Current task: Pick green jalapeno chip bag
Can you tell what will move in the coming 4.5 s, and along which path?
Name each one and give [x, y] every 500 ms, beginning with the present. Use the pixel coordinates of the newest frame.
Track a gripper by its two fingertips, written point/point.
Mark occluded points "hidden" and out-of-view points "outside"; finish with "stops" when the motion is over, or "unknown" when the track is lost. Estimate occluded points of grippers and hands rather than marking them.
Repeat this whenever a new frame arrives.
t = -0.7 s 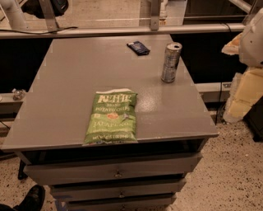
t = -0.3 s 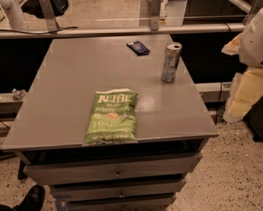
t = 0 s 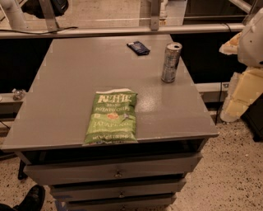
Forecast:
green jalapeno chip bag: [112, 117] [112, 117] [112, 117] [112, 117] [112, 117] [112, 117] [113, 115] [114, 113] [119, 108] [126, 102]
robot gripper with yellow fingers: [226, 119]/[221, 50] [189, 125]/[187, 59] [150, 134]/[150, 71] [123, 148]/[126, 83] [109, 154]/[115, 89] [103, 153]/[111, 96] [100, 143]/[105, 111] [101, 132]/[103, 121] [107, 119]/[109, 110] [115, 102]/[117, 95]

